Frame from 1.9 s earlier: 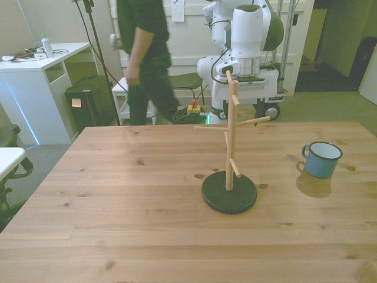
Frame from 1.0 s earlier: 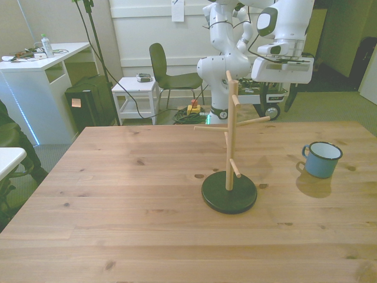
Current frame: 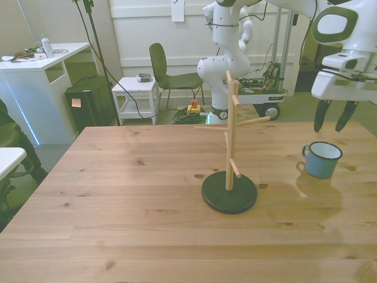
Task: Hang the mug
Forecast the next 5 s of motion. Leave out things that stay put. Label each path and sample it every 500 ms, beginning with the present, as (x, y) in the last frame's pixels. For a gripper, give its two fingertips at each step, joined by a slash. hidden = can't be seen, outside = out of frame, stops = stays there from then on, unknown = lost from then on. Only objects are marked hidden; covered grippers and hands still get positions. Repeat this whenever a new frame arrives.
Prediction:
blue enamel mug: (322, 160) (322, 160) (322, 160) (321, 160) (318, 159) (316, 161) (310, 160) (306, 157) (305, 152) (311, 149) (321, 144)
robot gripper: (316, 131)/(338, 131) (322, 141)/(342, 140) (317, 149)/(338, 147) (312, 153)/(332, 152) (311, 153)/(328, 152) (315, 154)/(325, 152) (316, 155)/(322, 153) (316, 153)/(320, 152) (315, 147)/(320, 147) (322, 143)/(328, 143) (333, 138)/(339, 137)

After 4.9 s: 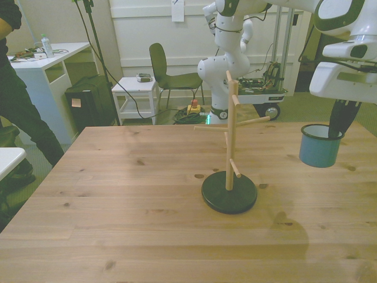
blue enamel mug: (320, 146) (324, 139) (320, 139) (309, 142) (298, 143) (295, 138) (286, 133) (273, 135) (275, 132) (272, 124) (264, 125)
robot gripper: (332, 139)/(338, 139) (336, 132)/(343, 131) (333, 131)/(340, 130) (324, 134)/(330, 134) (313, 136)/(320, 135) (310, 130)/(317, 130) (300, 125)/(307, 126) (288, 127)/(294, 128) (289, 124)/(296, 124) (286, 116)/(292, 118) (278, 116)/(284, 119)

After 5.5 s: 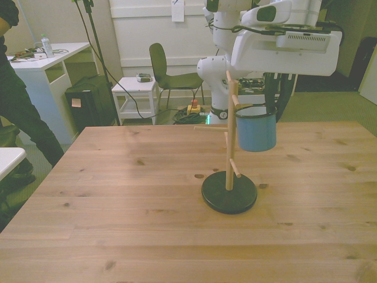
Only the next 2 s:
blue enamel mug: (256, 128) (254, 131) (253, 132) (252, 137) (252, 143)
robot gripper: (270, 119)/(276, 121) (268, 123)/(274, 125) (267, 124)/(273, 127) (259, 124)/(274, 126) (247, 121)/(277, 123)

